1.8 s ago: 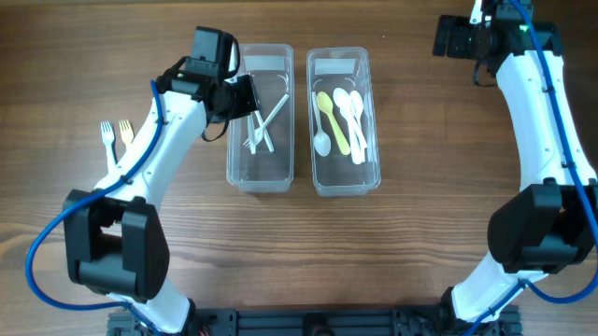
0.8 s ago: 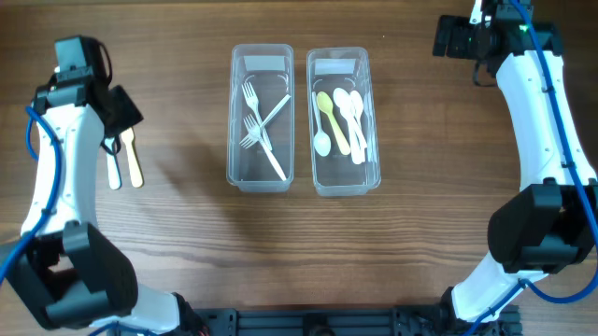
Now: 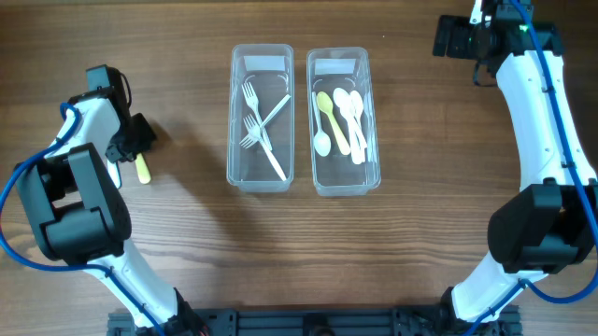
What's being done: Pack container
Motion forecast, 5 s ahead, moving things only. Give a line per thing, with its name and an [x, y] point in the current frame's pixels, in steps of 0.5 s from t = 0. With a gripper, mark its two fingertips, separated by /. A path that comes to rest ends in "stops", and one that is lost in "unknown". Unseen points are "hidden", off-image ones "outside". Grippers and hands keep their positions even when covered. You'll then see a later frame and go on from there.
yellow plastic fork: [136, 151] [156, 73] [243, 89] [280, 112] [284, 116] stops
light blue plastic fork: [111, 155] [111, 155] [111, 155] [111, 155] [111, 155] [111, 155] [111, 155] [111, 155] [112, 126] [183, 85] [246, 100]
robot's left gripper: [135, 154]/[142, 150] [129, 71]/[132, 69] [258, 87]/[261, 86] [181, 77]/[204, 71] [82, 125]/[104, 113] [95, 160]/[115, 150] [104, 165]/[121, 156] [106, 162]/[120, 154] [115, 159]/[117, 158] [181, 73]/[183, 72] [266, 91]/[268, 91]

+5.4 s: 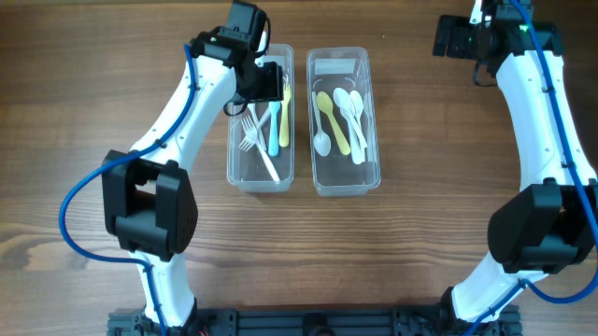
robot's left gripper: [253, 94]/[281, 92] [117, 23]/[170, 5] [101, 26]/[153, 7] stops
robot's right gripper: [443, 36]/[493, 40] [443, 36]/[493, 40] [443, 36]/[493, 40] outside [519, 97]/outside [447, 153]/[505, 151] [430, 164]/[483, 159] [435, 168]/[487, 165] [430, 172]/[481, 169] stops

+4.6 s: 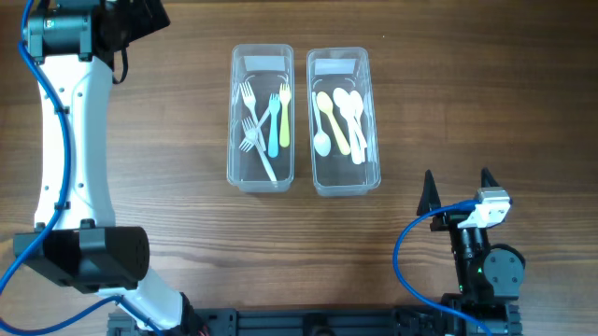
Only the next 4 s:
robot's left gripper: [101, 27]/[153, 7] [90, 26]/[144, 5] outside/[71, 114] [100, 177]/[150, 159] [128, 183]/[172, 169] [145, 188]/[187, 176] [146, 184]/[194, 179] stops

